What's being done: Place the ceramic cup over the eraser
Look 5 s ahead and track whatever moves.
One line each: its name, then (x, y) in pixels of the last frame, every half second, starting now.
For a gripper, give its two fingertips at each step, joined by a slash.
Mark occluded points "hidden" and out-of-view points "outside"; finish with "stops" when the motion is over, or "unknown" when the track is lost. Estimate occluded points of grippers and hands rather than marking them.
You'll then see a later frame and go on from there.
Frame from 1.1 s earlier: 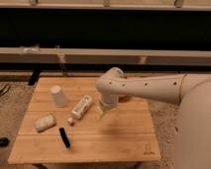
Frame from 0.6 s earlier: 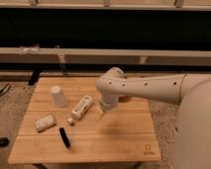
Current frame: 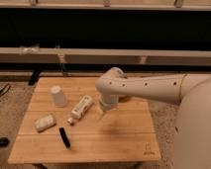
robot's right gripper: (98, 120)/(114, 109) (98, 120)/(114, 109) (98, 120)/(114, 108) (89, 111)/(104, 97) (75, 108)/(88, 92) (65, 105)/(76, 88) (55, 100)/(65, 84) (51, 100)/(61, 84) (52, 102)/(60, 86) (53, 102)/(59, 89) (56, 94)/(58, 90)

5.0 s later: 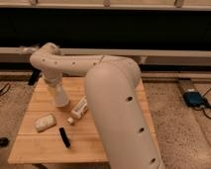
white cup: (60, 96) (62, 97) (66, 108) (68, 118) (68, 127) (67, 132) (64, 132) (63, 132) (63, 132) (63, 132) (63, 137)
robot's right gripper: (56, 94)/(58, 90) (59, 92)/(60, 91) (63, 102)/(63, 101) (64, 114)/(65, 112) (64, 124)/(64, 122) (61, 130)/(61, 128) (58, 128)/(58, 126) (58, 127)/(57, 125) (56, 128)/(56, 125) (58, 139)/(56, 120) (59, 145)/(56, 118)

